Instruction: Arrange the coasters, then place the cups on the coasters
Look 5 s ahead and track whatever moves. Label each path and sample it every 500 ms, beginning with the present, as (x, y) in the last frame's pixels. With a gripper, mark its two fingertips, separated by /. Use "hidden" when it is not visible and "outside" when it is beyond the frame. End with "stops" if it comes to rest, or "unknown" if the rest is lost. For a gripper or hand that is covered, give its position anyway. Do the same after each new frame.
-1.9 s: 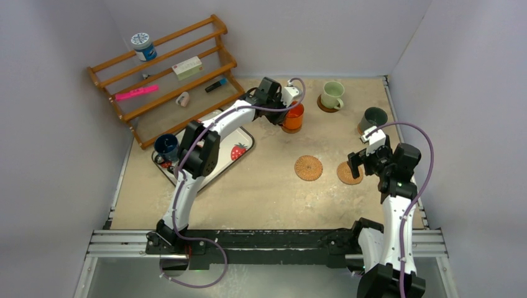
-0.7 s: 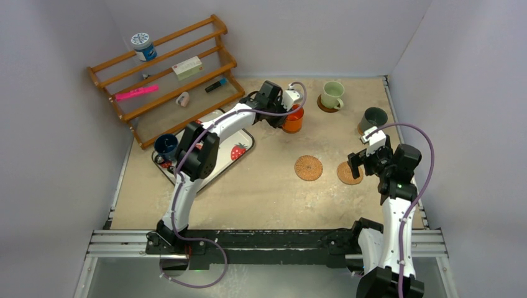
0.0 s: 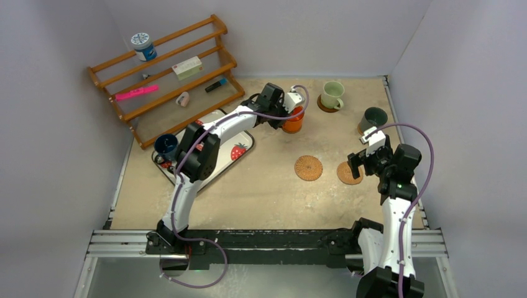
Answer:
robot's left gripper: (282, 121)/(284, 123) (282, 121)/(284, 124) (281, 121)/(284, 124) (278, 115)/(288, 129) (270, 109)/(283, 128) (217, 99)/(236, 114) (192, 118)/(213, 130) (187, 120)/(208, 134) (169, 125)/(193, 134) (153, 125)/(178, 131) (137, 141)/(161, 145)
robot's right gripper: (348, 160)/(370, 148) (348, 161)/(370, 148) (348, 161)/(370, 148) (348, 161)/(370, 148) (348, 161)/(370, 148) (347, 164)/(368, 151) (343, 169)/(363, 154) (339, 170)/(358, 152) (337, 174)/(356, 155) stops

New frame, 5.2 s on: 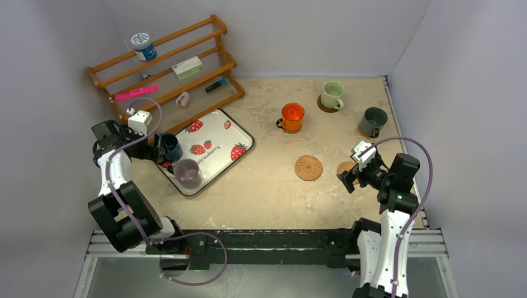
dark blue mug: (170, 149) (170, 147) (185, 144) (196, 140) (206, 138) (210, 138) stops
mauve mug: (188, 173) (188, 173) (188, 173) (188, 173) (188, 173) (188, 173) (188, 172) (189, 167) (190, 161) (185, 155) (183, 152)
robot's left gripper: (141, 145)/(164, 150) (153, 145)/(172, 153) (173, 137)/(189, 149) (184, 132)/(199, 144) (199, 122)/(212, 137) (177, 135)/(187, 156) (179, 145)/(187, 166) (179, 141)/(190, 159) (170, 134)/(187, 148) (161, 134)/(181, 143) (163, 120)/(184, 131)

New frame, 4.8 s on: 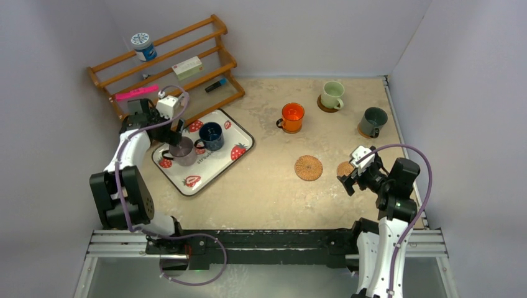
dark blue mug: (212, 137) (212, 137) (212, 137) (215, 137) (220, 137) (231, 139) (243, 146) (259, 155) (263, 157) stops
robot's left gripper: (159, 130)/(181, 138) (187, 121)/(204, 137) (199, 135)/(211, 151) (203, 141)/(213, 155) (212, 147)/(216, 153) (217, 148)/(219, 151) (229, 146)/(230, 149) (250, 151)/(251, 154) (248, 160)/(249, 163) (248, 168)/(250, 178) (253, 181)/(254, 195)

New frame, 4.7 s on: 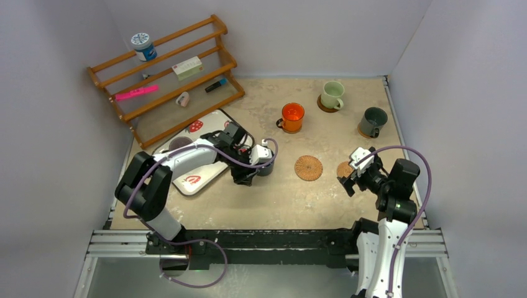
dark blue mug: (263, 161) (269, 158) (271, 159) (271, 159) (271, 159) hidden hidden (274, 159) stops
robot's left gripper: (250, 174)/(252, 185) (260, 181)/(259, 200) (257, 172)/(256, 193) (201, 138)/(214, 156) (183, 136)/(199, 150) stops
robot's right gripper: (337, 176)/(356, 157) (337, 176)/(356, 157) (336, 173)/(353, 152) (322, 145)/(338, 125) (271, 161)/(282, 138) (258, 168)/(267, 145) (267, 167)/(276, 146) (278, 169)/(289, 147) (280, 167)/(291, 149) (279, 168)/(287, 154) (281, 165)/(287, 156)

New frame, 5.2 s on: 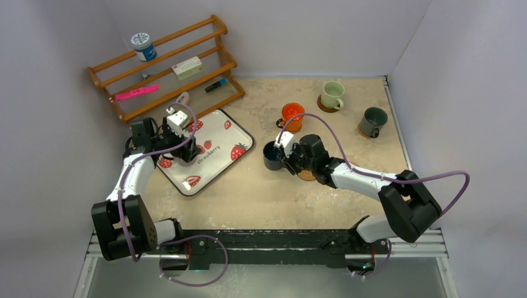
dark blue mug: (275, 156) (275, 157) (275, 157) (278, 156) (287, 152) (304, 146) (319, 141) (334, 140) (346, 144) (354, 152) (356, 158)
robot's left gripper: (185, 136)/(201, 149) (186, 138)/(202, 150) (186, 138)/(202, 151) (186, 139)/(202, 151) (187, 140)/(203, 152) (188, 141)/(203, 153) (189, 142)/(205, 154) (190, 139)/(205, 151) (193, 144)/(206, 157) stops
robot's right gripper: (282, 164)/(286, 157) (282, 162)/(284, 159) (284, 164)/(286, 162) (285, 163)/(287, 160) (294, 161)/(296, 158) (311, 157)/(313, 154) (327, 150)/(330, 148) (339, 147)/(342, 145) (351, 152)/(354, 151) (364, 162)/(367, 161) (363, 167)/(366, 166)

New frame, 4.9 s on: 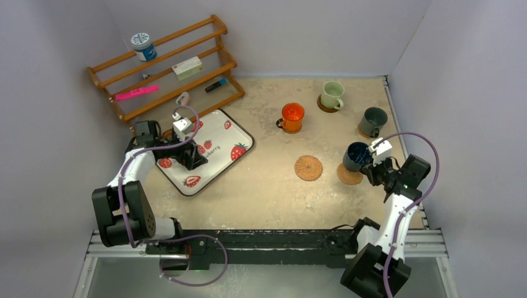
robot's right gripper: (363, 167)/(366, 165) (360, 172)/(363, 171) (360, 174)/(363, 173) (361, 173)/(363, 172) (360, 174)/(363, 172) (360, 175)/(363, 172) (357, 178)/(364, 173) (352, 183)/(372, 169) (355, 183)/(377, 170) (361, 173)/(387, 161) (357, 166)/(384, 154)

